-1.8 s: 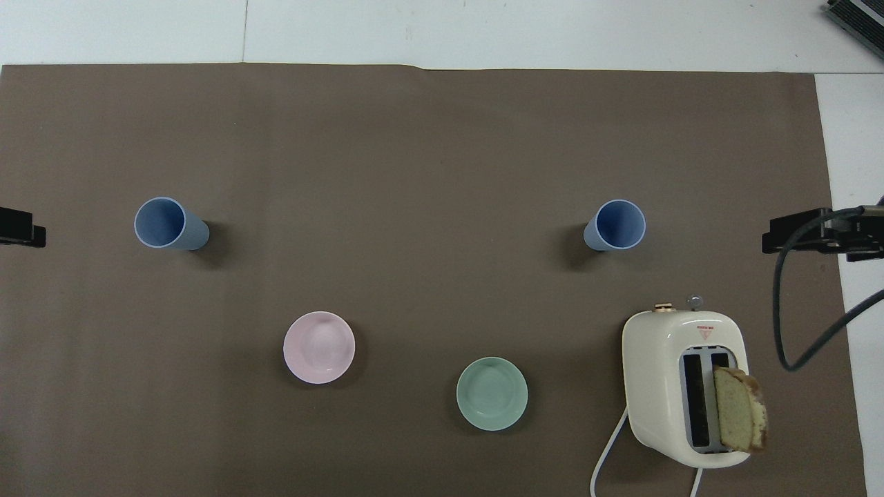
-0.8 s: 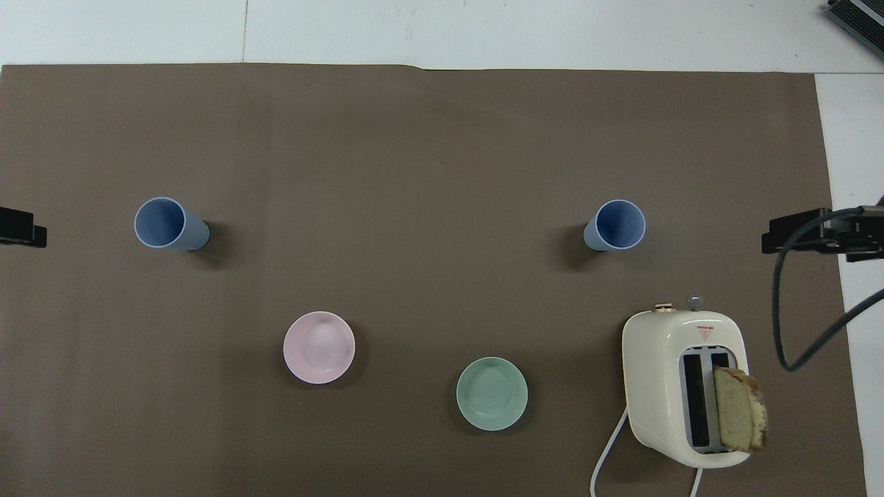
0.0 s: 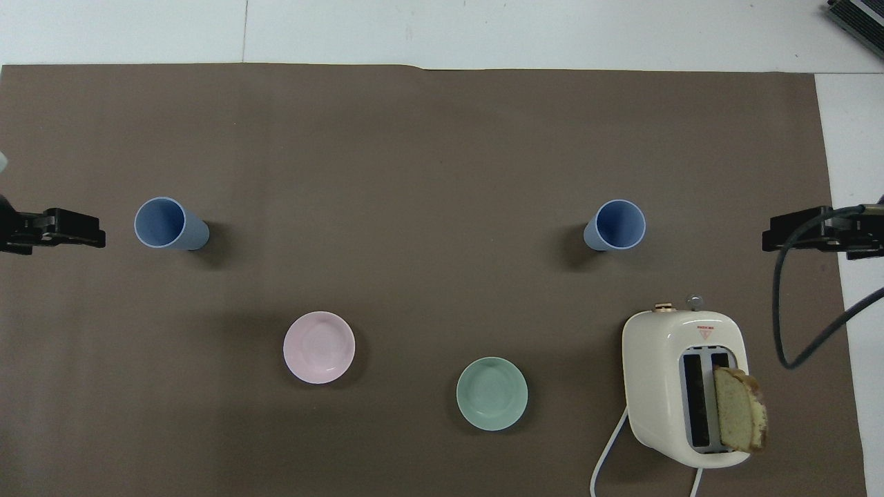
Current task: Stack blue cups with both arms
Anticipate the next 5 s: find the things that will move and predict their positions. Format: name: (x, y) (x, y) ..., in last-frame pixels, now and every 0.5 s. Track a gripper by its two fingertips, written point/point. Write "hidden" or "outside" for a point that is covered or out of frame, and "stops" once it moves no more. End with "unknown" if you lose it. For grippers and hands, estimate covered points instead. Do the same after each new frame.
blue cup: (170, 225) (170, 225) (170, 225) (170, 225) (172, 228) (188, 225) (299, 229) (387, 230) (390, 230) (395, 234) (396, 237)
robot's left gripper: (99, 238)/(30, 245) (128, 227)/(68, 235) (149, 221)/(94, 229) (159, 226)/(113, 236) (144, 230)/(141, 231) (172, 220)/(170, 221) (305, 228)/(302, 229) (365, 236)/(363, 237) (371, 237)/(369, 238) (381, 238)/(366, 242) (388, 227)/(339, 243)

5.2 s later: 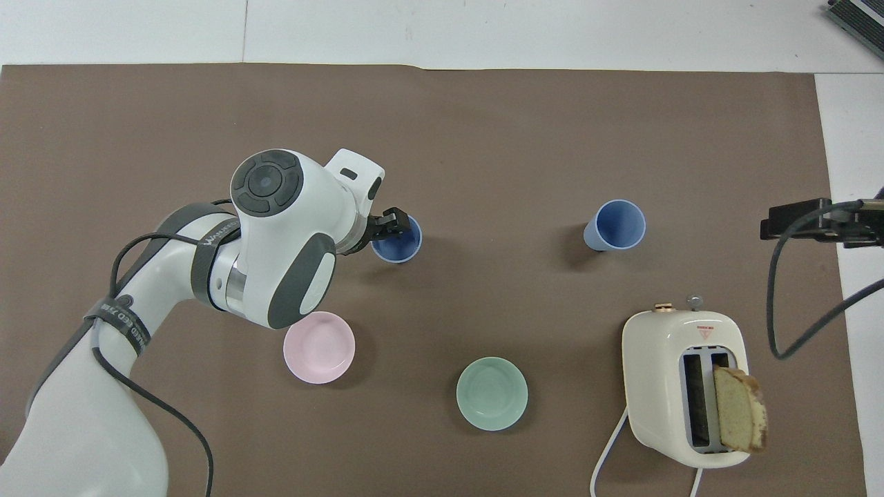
blue cup: (615, 226) (615, 226) (615, 226) (615, 226) (615, 226) (620, 230) (610, 222) (606, 214) (601, 216) (504, 239) (451, 234)
robot's left gripper: (375, 219)/(322, 237) (232, 206)/(166, 217) (109, 203)/(36, 208) (82, 208)/(4, 212) (77, 213)/outside stops
robot's right gripper: (828, 225)/(752, 218) (750, 196)/(687, 193) (683, 204)/(629, 207) (673, 226)/(623, 233) (669, 228)/(627, 234) (645, 229)/(641, 229) (632, 216)/(629, 217) (634, 208)/(630, 209) (580, 230)/(576, 230) (496, 246)/(492, 246) (454, 232)/(450, 231)

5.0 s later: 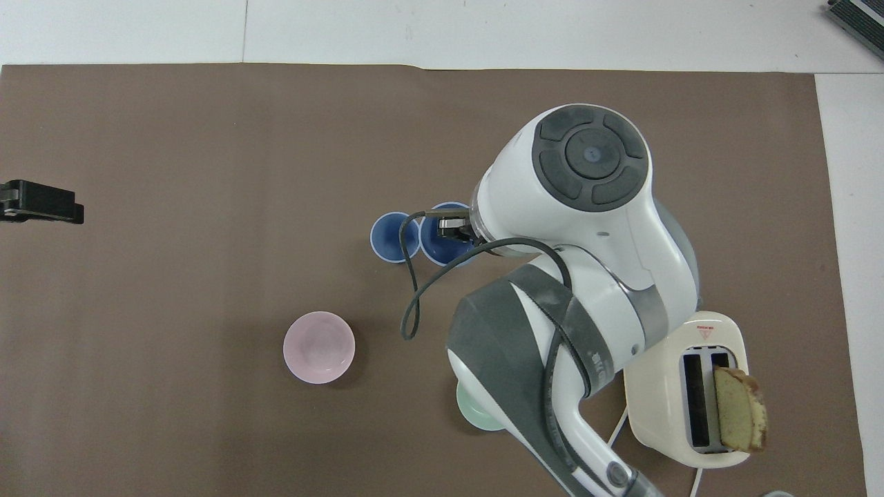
blue cup: (450, 233) (387, 221) (388, 220) (389, 220) (389, 219) (388, 217) (390, 221) (392, 228) (395, 236) stops
robot's right gripper: (451, 231)/(448, 231) (417, 225)/(413, 225) (420, 224)/(417, 223) (420, 224)/(417, 223) (419, 222)/(416, 222) (418, 221)/(415, 221) (419, 227)/(416, 227) (422, 232)/(415, 231) (450, 224)/(397, 217) (566, 173)/(501, 165) (703, 177)/(626, 164)

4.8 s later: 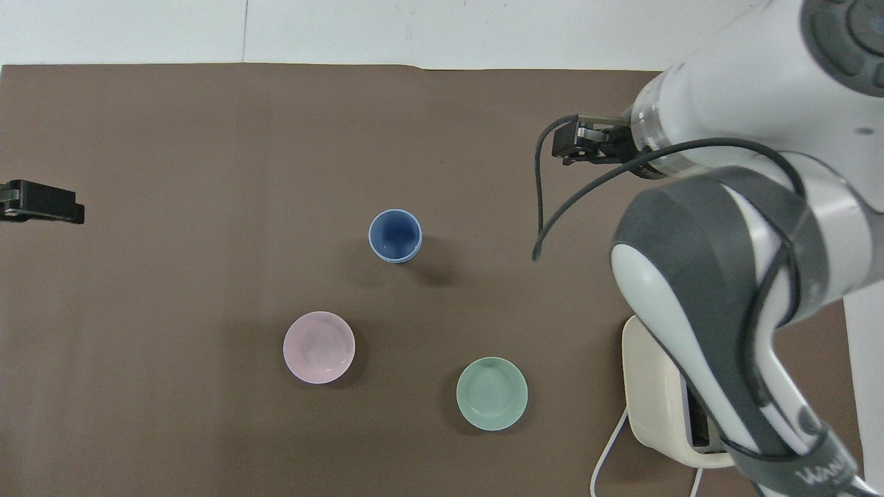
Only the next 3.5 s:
robot's right gripper: (654, 169)/(582, 158) (755, 190)/(674, 173) (873, 222)/(782, 204) (878, 249)/(791, 239) (875, 253)/(789, 244) (872, 257)/(787, 248) (871, 252)/(786, 242) (872, 250)/(787, 241)

